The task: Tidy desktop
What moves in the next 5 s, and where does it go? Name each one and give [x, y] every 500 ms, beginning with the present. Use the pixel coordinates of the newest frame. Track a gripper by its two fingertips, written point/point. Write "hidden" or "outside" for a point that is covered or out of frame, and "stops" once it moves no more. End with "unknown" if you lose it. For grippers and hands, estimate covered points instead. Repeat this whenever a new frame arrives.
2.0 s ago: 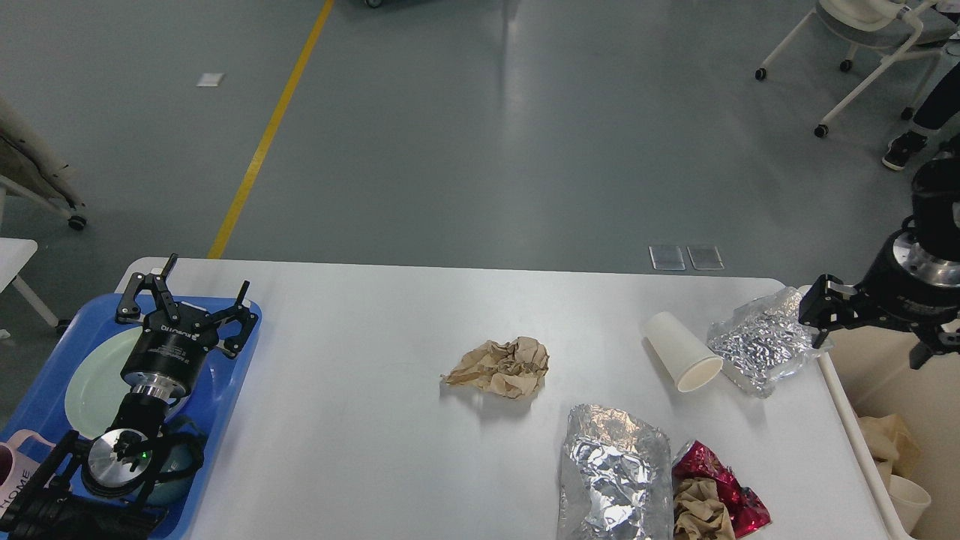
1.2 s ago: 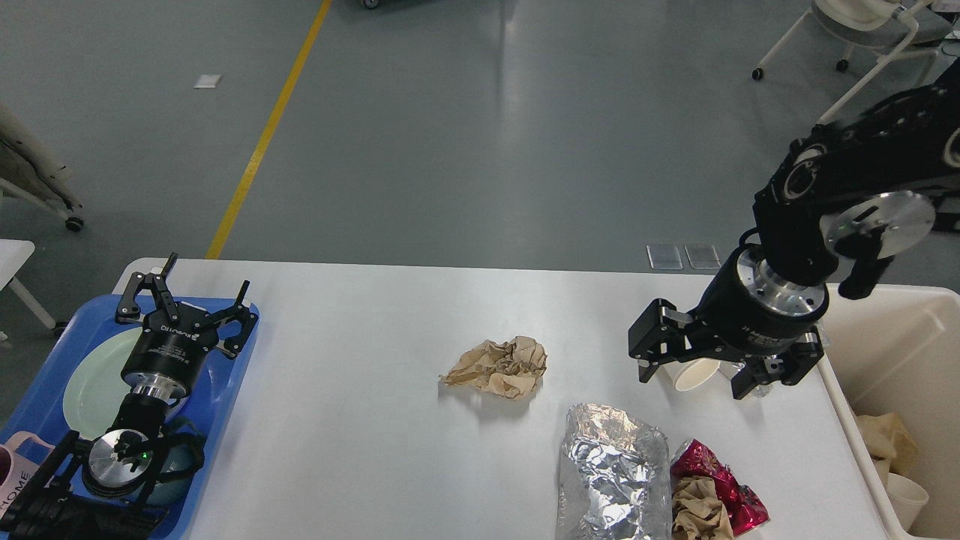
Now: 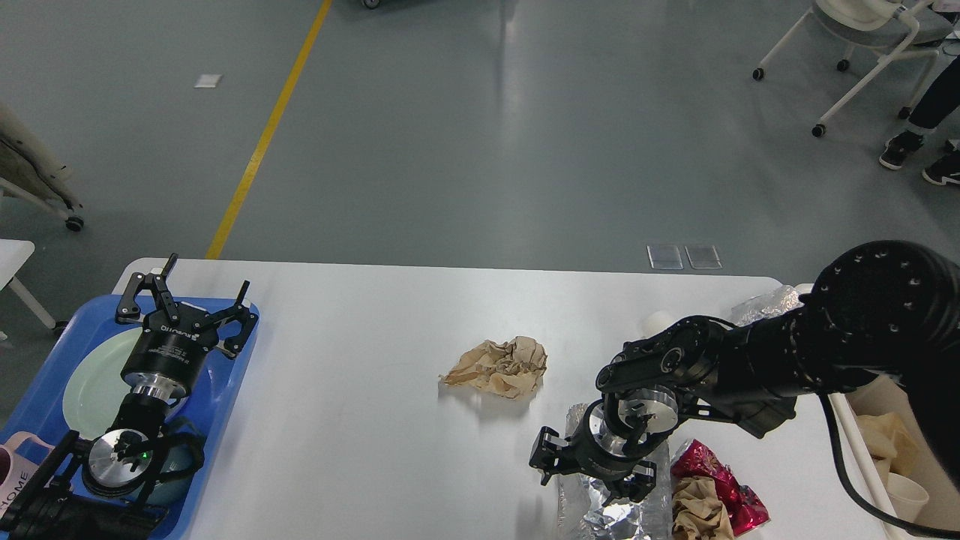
large silver foil sheet: [615, 476] [618, 488] [610, 479] [758, 387] [871, 339] [929, 365] [936, 433] [933, 438] [922, 445] [921, 471] [921, 482]
robot's right gripper: [555, 488]/[583, 497] [568, 502]/[568, 502] [557, 479]/[557, 479] [676, 371]/[676, 371] [789, 313]/[789, 313] [938, 311]/[938, 311] [940, 385]/[940, 385] [900, 421]/[900, 421] [871, 406]/[927, 448] [874, 383]/[928, 428] [815, 349]/[890, 377]

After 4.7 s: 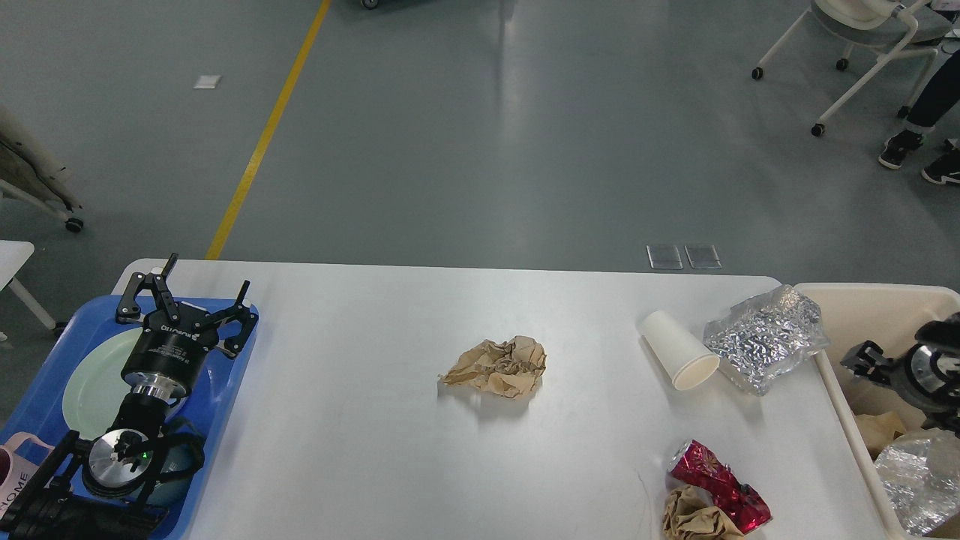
crumpled silver foil: [765, 339] [765, 339] [765, 339] [765, 339] [765, 339] [765, 339] [764, 337] [770, 334] [785, 309] [822, 273] [873, 332]
white paper cup: [679, 351] [679, 351] [679, 351] [679, 351] [679, 351] [679, 351] [677, 352] [669, 355] [657, 358] [638, 361] [611, 359]
robot's right gripper: [862, 378]/[925, 420] [773, 325]/[857, 337] [730, 326]/[826, 331] [729, 333]/[818, 347] [740, 331]/[801, 366] [742, 350]/[794, 383] [763, 384]/[764, 385] [765, 384]/[765, 384] [792, 340]/[792, 340] [855, 323]/[855, 323] outside

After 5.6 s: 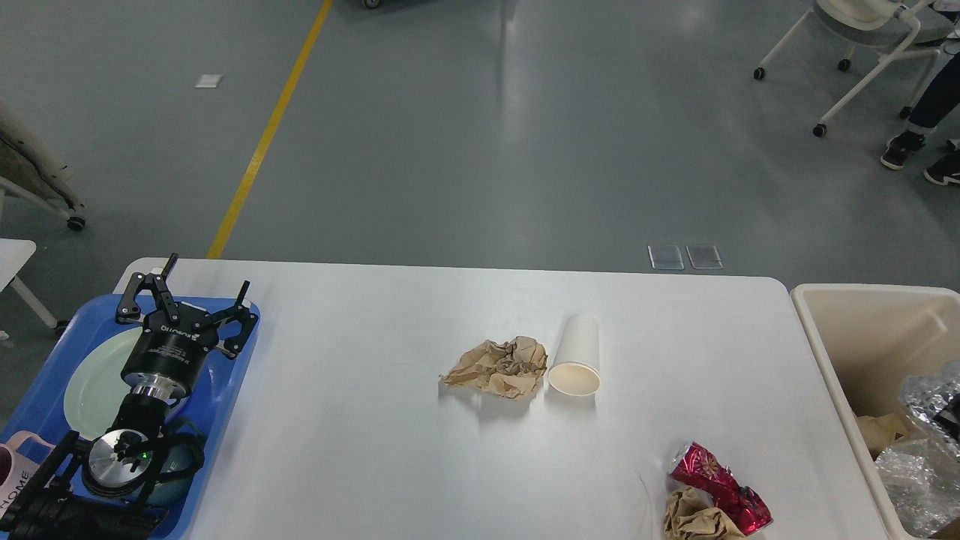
large silver foil sheet: [921, 482] [918, 494] [919, 504] [921, 505] [921, 505] [921, 505] [921, 505] hidden hidden hidden [921, 505]
crumpled silver foil: [939, 408] [925, 439] hidden hidden hidden hidden hidden hidden hidden hidden hidden
white paper cup: [576, 357] [603, 361] [626, 360] [625, 360] [612, 361] [593, 359] [579, 357] [590, 359] [600, 363] [610, 367] [625, 370]
robot's right gripper: outside [944, 481]/outside [937, 463]/outside [914, 391]/outside [790, 307]/[881, 315] [644, 329]/[733, 333] [590, 322]/[655, 333] [551, 337]/[604, 352] [575, 352]/[622, 364] [608, 378]/[608, 378] [614, 374]/[614, 374]

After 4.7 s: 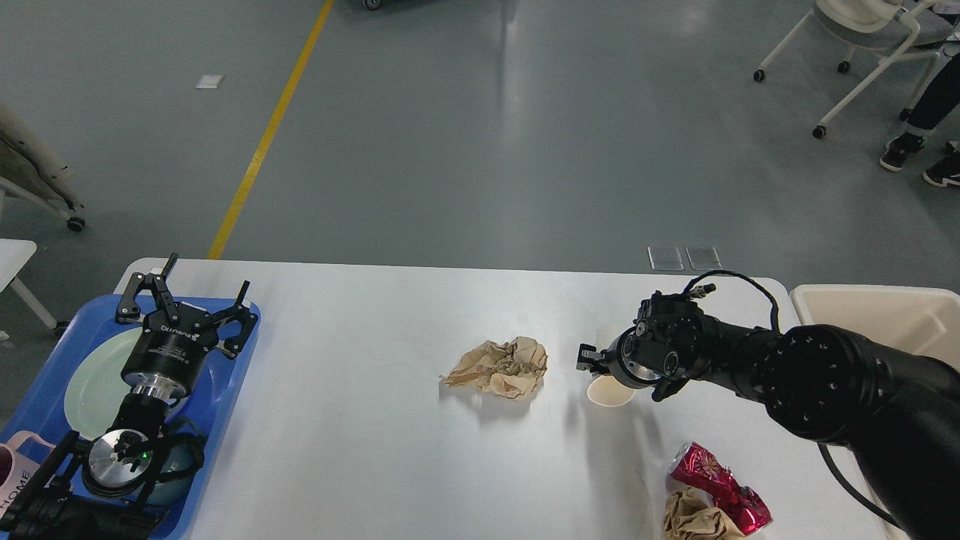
white paper cup: [614, 369] [651, 365] [764, 332] [831, 311] [930, 369] [944, 430] [921, 466] [886, 470] [876, 464] stops
robot's right gripper: [609, 379]/[609, 379] [633, 362]/[633, 362] [745, 343]/[745, 343] [795, 303]/[795, 303] [939, 329]/[939, 329] [956, 429]/[956, 429] [924, 437]/outside [920, 437]/outside [890, 378]/outside [751, 315]/[825, 332] [714, 358]/[800, 359]

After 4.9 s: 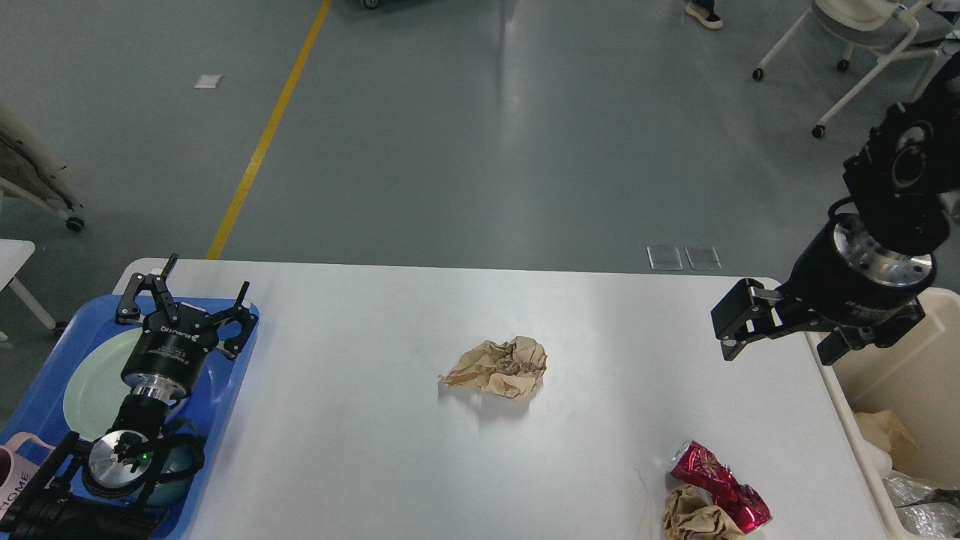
crushed red can: [720, 488] [720, 488] [720, 488] [721, 485] [718, 486] [721, 473] [737, 424] [825, 359] [916, 383] [931, 440] [930, 460]
crumpled brown paper: [701, 519] [701, 519] [701, 519] [707, 524] [693, 534] stops
robot's right gripper: [724, 351]/[809, 355] [711, 383]/[791, 386] [689, 476]/[747, 462] [684, 490]/[738, 475] [703, 488]/[707, 487] [710, 477]/[710, 477] [717, 428]/[717, 428] [794, 352]/[794, 352] [918, 360]/[918, 360] [953, 439]/[953, 439] [917, 440]/outside

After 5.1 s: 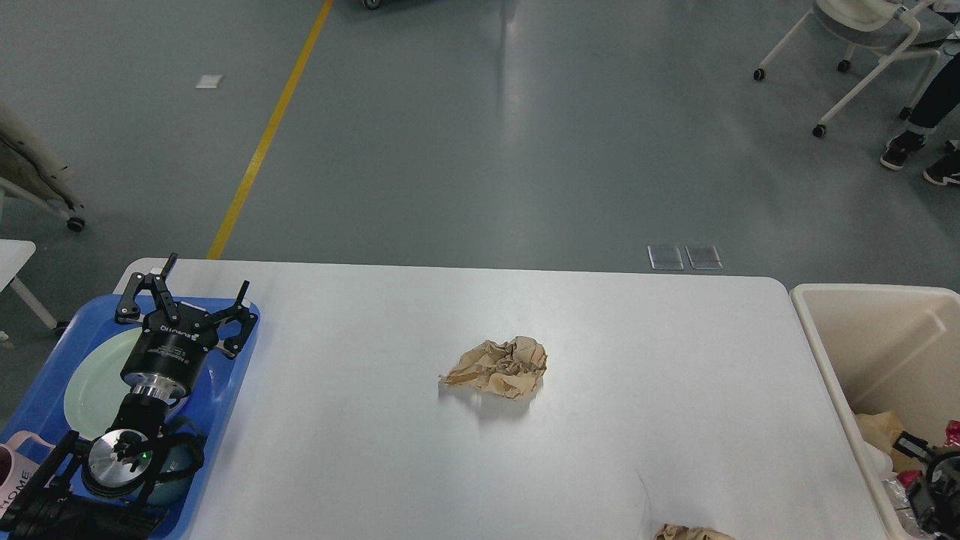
crushed red can: [930, 461] [915, 489] stops
crumpled brown paper: [694, 537] [694, 537] [694, 537] [694, 537] [694, 537] [694, 537] [694, 537] hidden hidden [696, 538] [741, 482]
robot's right gripper: [919, 440]/outside [914, 439]/outside [796, 369]/[868, 396] [715, 364]/[804, 379] [709, 386]/[799, 404] [663, 521]/[744, 536] [654, 537]/outside outside outside outside [751, 452]/[751, 452]

